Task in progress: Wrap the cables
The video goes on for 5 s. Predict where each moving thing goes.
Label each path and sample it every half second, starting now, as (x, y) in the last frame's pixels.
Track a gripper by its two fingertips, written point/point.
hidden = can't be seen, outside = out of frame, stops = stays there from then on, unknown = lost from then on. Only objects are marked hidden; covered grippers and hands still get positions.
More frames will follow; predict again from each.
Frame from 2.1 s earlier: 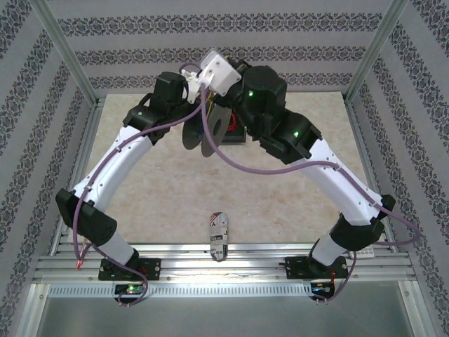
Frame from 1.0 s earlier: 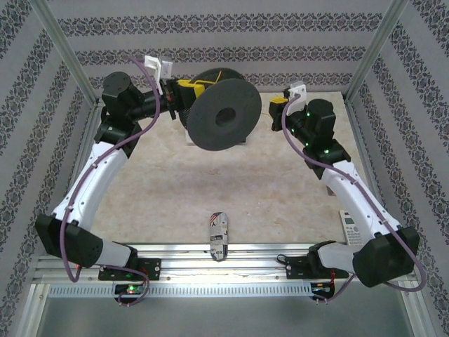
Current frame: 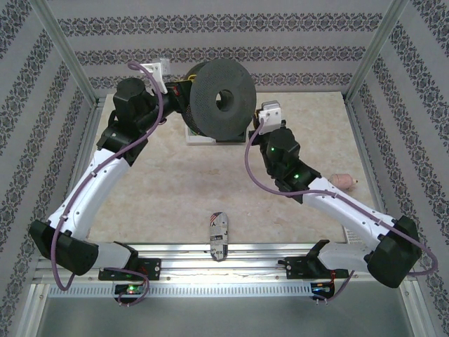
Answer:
dark grey spool: (219, 100) (221, 101) (221, 107) (219, 112) (216, 117) (222, 134) (220, 139) (221, 142) (220, 144) stops
yellow cable: (210, 87) (216, 91) (222, 94) (224, 97) (224, 100) (227, 113) (227, 116) (231, 120) (235, 122) (237, 125) (238, 129)
robot's left gripper: (193, 80)/(194, 80) (194, 81)/(195, 81) (204, 84)/(204, 85) (205, 83)/(205, 83) (204, 92)/(204, 93) (216, 111)/(216, 112) (218, 118)/(218, 119) (218, 119)/(219, 120) (218, 121)/(218, 122) (220, 125)/(221, 126) (221, 126)/(222, 127)
robot's right gripper: (258, 112)/(260, 112) (260, 110)/(261, 109) (261, 117)/(265, 117) (254, 117)/(260, 117) (257, 111)/(270, 109) (248, 105)/(262, 105) (242, 99)/(261, 97) (252, 95)/(263, 97) (265, 97)/(277, 96) (260, 102)/(277, 94) (254, 117)/(272, 108)

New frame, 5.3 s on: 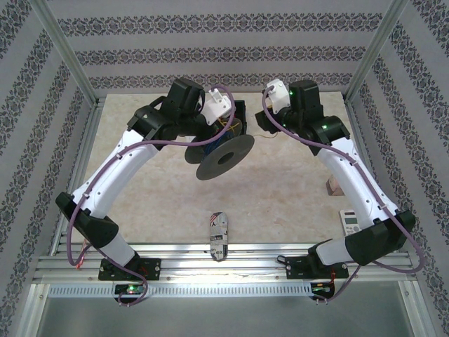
dark grey spool: (220, 148) (220, 136) (221, 125) (222, 113) (223, 101) (220, 97) (224, 106) (231, 110) (236, 113) (239, 117) (237, 124)
yellow cable: (239, 131) (238, 124) (238, 118) (235, 111) (223, 102) (214, 97) (219, 95) (225, 97) (231, 100) (236, 105) (240, 114)
robot's left gripper: (223, 127)/(223, 128) (224, 127)/(225, 128) (210, 111)/(211, 111) (203, 86)/(203, 86) (200, 81)/(201, 80) (195, 82)/(195, 82) (213, 89)/(214, 89) (218, 94)/(219, 94) (229, 94)/(230, 94) (232, 94)/(233, 94) (236, 93)/(237, 93)
robot's right gripper: (259, 114)/(268, 109) (286, 112)/(287, 111) (298, 115)/(298, 115) (288, 125)/(289, 125) (263, 136)/(264, 136) (231, 137)/(232, 136) (203, 126)/(204, 126) (201, 118)/(202, 117) (214, 119)/(215, 118) (221, 121)/(222, 120) (236, 114)/(237, 113)

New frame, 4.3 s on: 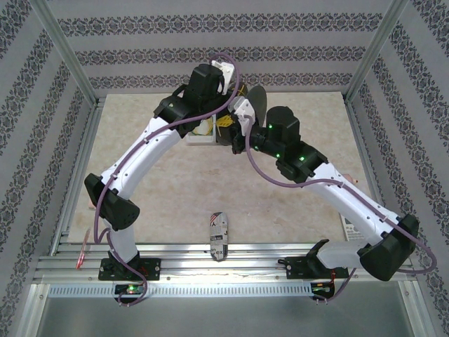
dark grey spool: (240, 114) (238, 121) (235, 128) (235, 137) (237, 147) (238, 151) (238, 150) (237, 150) (241, 142) stops
yellow cable: (234, 102) (238, 110) (242, 119) (246, 128) (250, 136) (252, 140) (254, 141) (253, 141) (251, 138) stops
robot's left gripper: (232, 95)/(233, 96) (235, 93)/(237, 94) (235, 94)/(237, 94) (230, 112)/(231, 113) (242, 122)/(243, 123) (236, 122)/(236, 123) (239, 124)/(240, 125) (239, 122)/(240, 125) (204, 111)/(214, 124) (205, 115)/(213, 126) (201, 117)/(207, 126)
robot's right gripper: (219, 121)/(219, 121) (235, 114)/(236, 114) (237, 111)/(239, 110) (281, 90)/(296, 84) (272, 120)/(287, 111) (268, 140)/(274, 124) (256, 144)/(257, 134) (251, 146)/(251, 145) (256, 139)/(256, 138) stops

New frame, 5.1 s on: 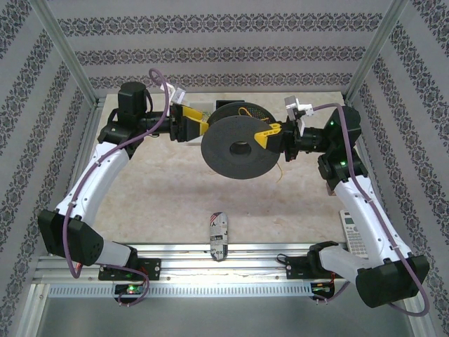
dark grey spool: (241, 140) (236, 137) (231, 132) (231, 120) (230, 107) (230, 99) (232, 93) (231, 86) (239, 88) (237, 91) (235, 117)
yellow cable: (250, 136) (245, 133) (240, 129) (238, 118) (236, 107) (236, 100) (236, 98) (231, 97) (229, 105) (227, 102) (234, 116)
robot's left gripper: (202, 117)/(207, 126) (206, 113)/(208, 120) (207, 116)/(207, 116) (204, 97)/(204, 97) (200, 89)/(200, 89) (200, 89)/(200, 89) (200, 84)/(201, 84) (198, 81)/(198, 81) (208, 86)/(208, 86) (213, 89)/(214, 89) (222, 106)/(223, 106)
robot's right gripper: (255, 136)/(255, 135) (248, 134)/(248, 133) (246, 128)/(246, 126) (266, 117)/(275, 108) (278, 126)/(282, 122) (278, 125)/(281, 122) (274, 125)/(275, 125) (243, 136)/(244, 136) (227, 135)/(227, 135) (226, 134)/(226, 134) (231, 120)/(232, 120)

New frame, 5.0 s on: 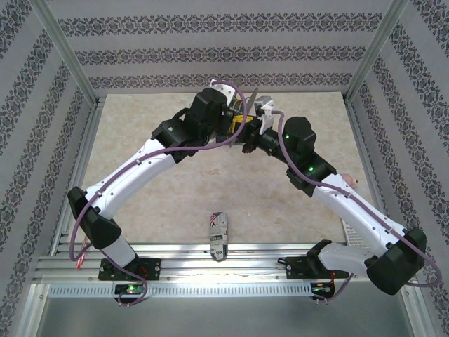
dark grey spool: (235, 117) (237, 122) (239, 128) (241, 130) (245, 120) (249, 117) (244, 107) (244, 101) (248, 106) (257, 102) (262, 99)
yellow cable: (234, 116) (232, 124) (231, 133) (228, 137) (225, 131) (224, 129) (215, 118) (215, 113) (217, 115) (224, 113) (227, 111)
robot's left gripper: (222, 106)/(222, 106) (224, 110)/(224, 110) (223, 120)/(223, 121) (223, 119)/(223, 119) (219, 105)/(220, 105) (225, 105)/(225, 105) (212, 94)/(212, 94) (213, 94)/(213, 94) (219, 98)/(219, 98) (218, 96)/(218, 96) (181, 87)/(190, 88)
robot's right gripper: (231, 120)/(232, 120) (242, 110)/(242, 110) (267, 93)/(273, 91) (266, 108)/(284, 98) (270, 127)/(282, 114) (269, 127)/(277, 115) (291, 125)/(299, 119) (278, 118)/(283, 116) (268, 109)/(271, 107) (269, 106)/(269, 106) (281, 102)/(281, 102)

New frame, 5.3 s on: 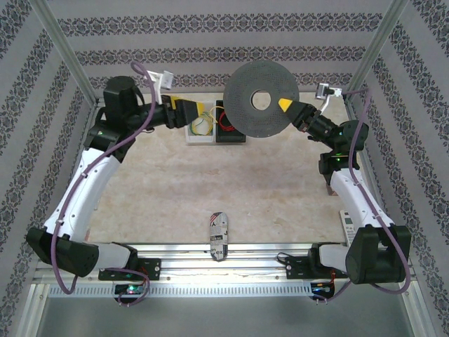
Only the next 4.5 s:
dark grey spool: (261, 99) (254, 92) (241, 97) (238, 97) (229, 87) (205, 69) (190, 60) (192, 61) (196, 63) (204, 66)
robot's left gripper: (192, 103)/(202, 106) (199, 110)/(211, 113) (203, 105)/(213, 110) (210, 107)/(210, 107) (204, 102)/(205, 102) (178, 85)/(178, 84) (173, 86)/(174, 85) (177, 87)/(177, 87) (179, 88)/(179, 88) (186, 91)/(187, 91)
robot's right gripper: (280, 101)/(280, 101) (276, 95)/(276, 95) (264, 98)/(263, 98) (261, 99)/(260, 99) (269, 89)/(265, 90) (266, 106)/(270, 106) (233, 110)/(239, 109) (218, 103)/(224, 102) (212, 103)/(218, 101) (216, 102)/(216, 101)

